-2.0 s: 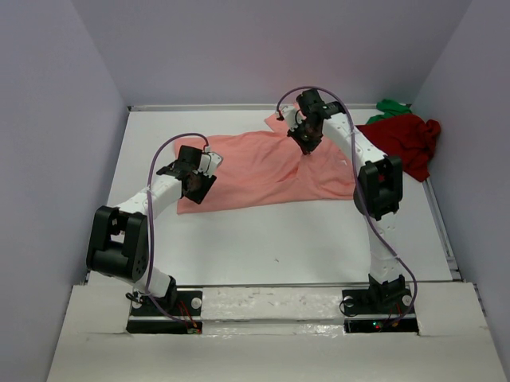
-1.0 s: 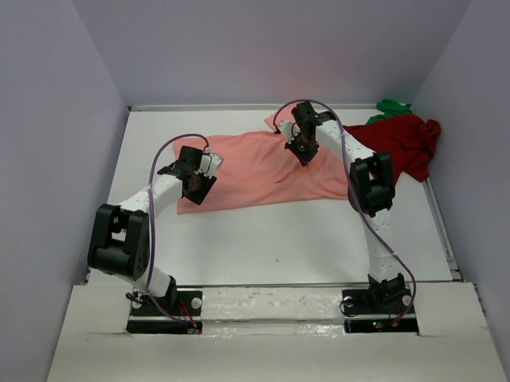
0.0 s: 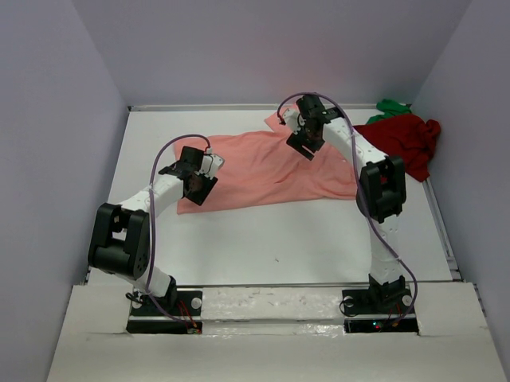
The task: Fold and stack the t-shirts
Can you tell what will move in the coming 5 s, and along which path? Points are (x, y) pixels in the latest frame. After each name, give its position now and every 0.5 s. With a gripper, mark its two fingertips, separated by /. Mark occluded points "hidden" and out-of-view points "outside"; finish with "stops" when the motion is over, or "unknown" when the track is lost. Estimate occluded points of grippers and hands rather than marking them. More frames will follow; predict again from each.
right gripper: (310, 160)/(316, 152) (308, 167)/(313, 161) (308, 166)/(312, 163) (308, 164)/(311, 164) (307, 164)/(310, 164) (306, 162)/(309, 162) (306, 161)/(308, 161) (302, 167)/(307, 165) (309, 157)/(315, 149) (337, 179)/(345, 171) (343, 184)/(351, 177)

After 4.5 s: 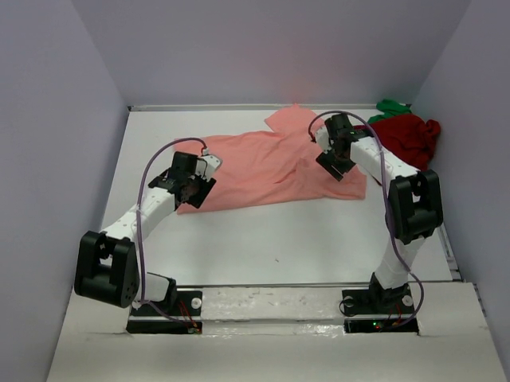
left gripper: (185, 201)/(198, 208) (185, 202)/(198, 210) (185, 204)/(198, 211) (185, 205)/(198, 212) (185, 206)/(198, 213) (178, 182)/(192, 188) (178, 168)/(193, 173) (179, 164)/(196, 167) (182, 168)/(199, 171) (179, 167)/(195, 173) (173, 164)/(188, 170)
right gripper: (339, 181)/(347, 173) (344, 185)/(351, 177) (349, 189)/(356, 182) (354, 191)/(361, 185) (356, 189)/(363, 183) (346, 154)/(356, 150) (337, 157)/(347, 151) stops

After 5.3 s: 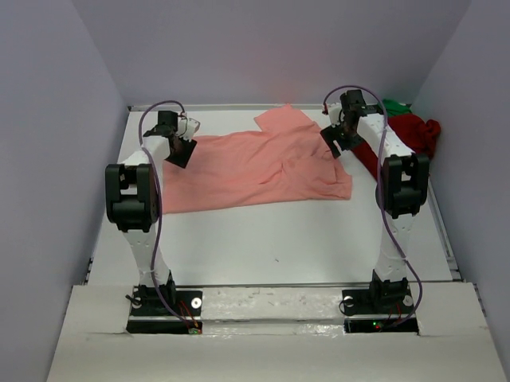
left gripper: (169, 162)/(184, 168) (166, 142)/(180, 144) (163, 142)/(177, 143) (161, 142)/(174, 142) (164, 143)/(172, 144) (166, 144)/(170, 144) (167, 144)/(171, 144) (168, 146)/(172, 146) (170, 147)/(173, 147) (172, 148)/(175, 148) (174, 148)/(176, 148)
right gripper: (335, 158)/(346, 151) (324, 122)/(336, 117) (320, 132)/(333, 127) (316, 142)/(329, 137) (319, 136)/(331, 131) (319, 131)/(331, 126) (309, 132)/(323, 129) (309, 132)/(320, 130) (311, 131)/(318, 130) stops

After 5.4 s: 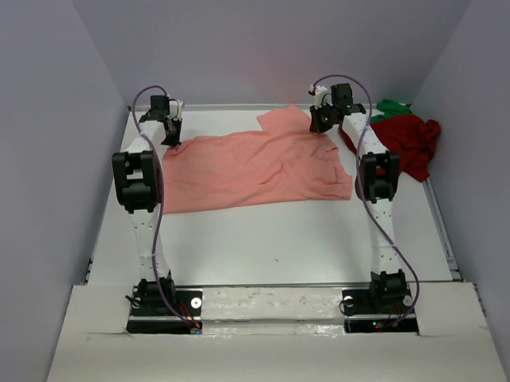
pink t-shirt: (257, 166) (257, 166) (257, 167) (257, 170) (258, 172) (258, 175) (260, 179) (262, 182) stops
left gripper: (175, 146)/(178, 146) (169, 143)/(171, 143) (167, 150)/(170, 150) (165, 151)/(168, 151) (164, 154)/(166, 154) (163, 159)/(165, 159) (163, 168)/(166, 168) (164, 177)/(166, 177) (166, 181)/(168, 181) (168, 183)/(172, 183) (172, 185)/(177, 185)
right gripper: (315, 132)/(318, 132) (318, 124)/(321, 124) (321, 133)/(325, 133) (325, 133)/(328, 133) (327, 136)/(330, 136) (328, 144)/(331, 144) (329, 154)/(332, 153) (330, 164)/(332, 163) (329, 168)/(332, 167) (329, 171)/(331, 170) (328, 173)/(332, 171)

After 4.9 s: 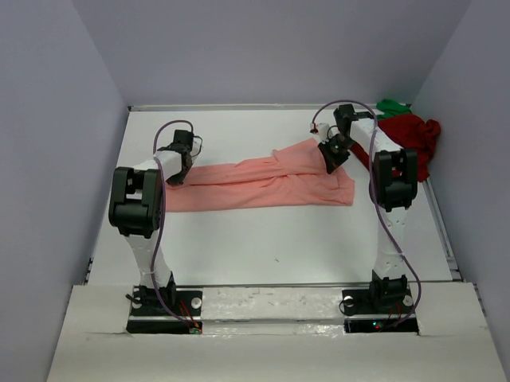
left gripper: (172, 185)/(177, 185) (170, 185)/(178, 187) (174, 169)/(177, 170) (167, 166)/(171, 166) (167, 169)/(170, 169) (167, 173)/(170, 173) (167, 174)/(170, 174) stops
right gripper: (328, 174)/(331, 173) (328, 173)/(336, 166) (330, 155)/(340, 149) (325, 136)/(333, 133) (318, 139)/(326, 137) (311, 143)/(319, 142) (309, 145)/(317, 144) (310, 144)/(316, 144) (314, 139)/(317, 139) (318, 134)/(321, 134) (321, 138)/(324, 138)

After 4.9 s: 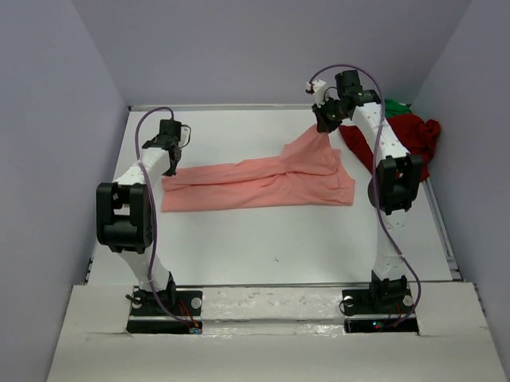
right gripper: (321, 132)/(324, 132) (320, 161)/(323, 161) (323, 175)/(325, 174) (323, 199)/(325, 198) (318, 204)/(325, 201) (310, 192)/(318, 187) (300, 182)/(308, 177) (300, 180)/(308, 175) (303, 181)/(307, 180) (303, 181)/(306, 181) (301, 188)/(307, 185)

